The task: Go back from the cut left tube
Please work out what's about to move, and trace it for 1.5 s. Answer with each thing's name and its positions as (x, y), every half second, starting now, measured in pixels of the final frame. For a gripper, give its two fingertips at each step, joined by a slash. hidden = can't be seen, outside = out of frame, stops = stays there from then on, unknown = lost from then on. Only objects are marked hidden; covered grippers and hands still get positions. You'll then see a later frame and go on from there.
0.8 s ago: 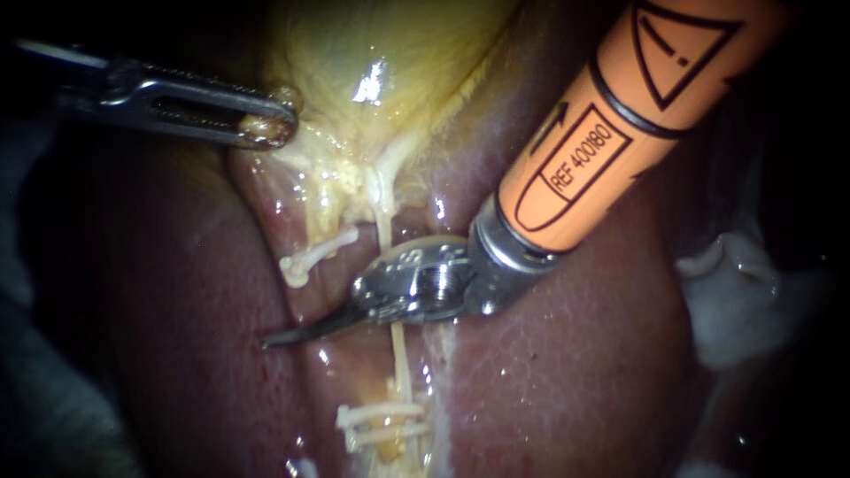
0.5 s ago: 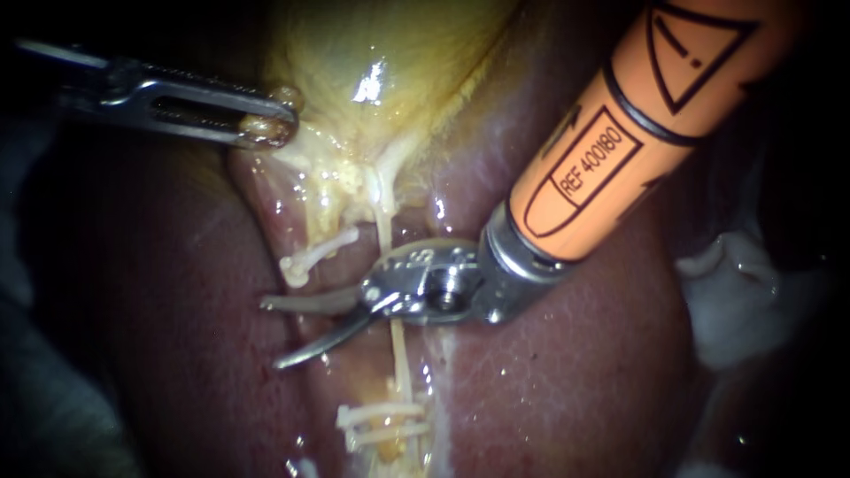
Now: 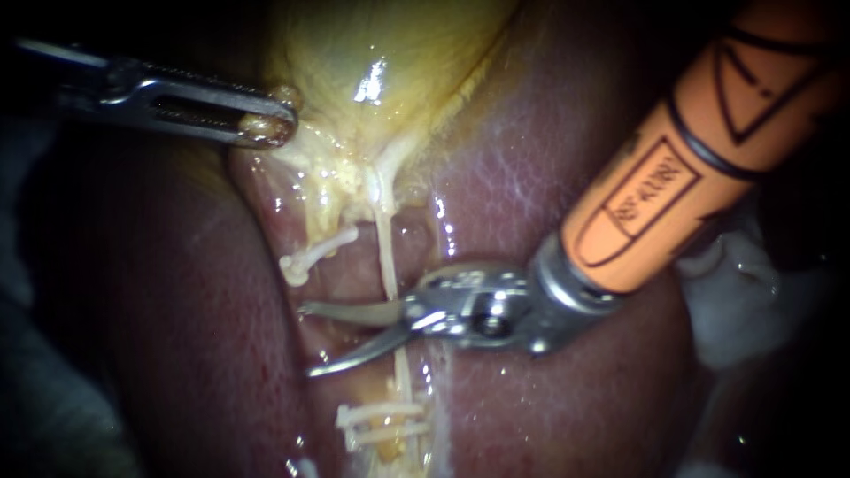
yellow-green gallbladder: (381, 82) (381, 82) (384, 84) (401, 96)
left gripper (forceps): (296, 113)/(290, 133) (295, 113)/(288, 133) (299, 116)/(292, 135) (336, 139)/(328, 159)
right gripper (scissors): (299, 309)/(307, 374) (464, 268)/(465, 353) (518, 239)/(517, 324) (521, 240)/(519, 325)

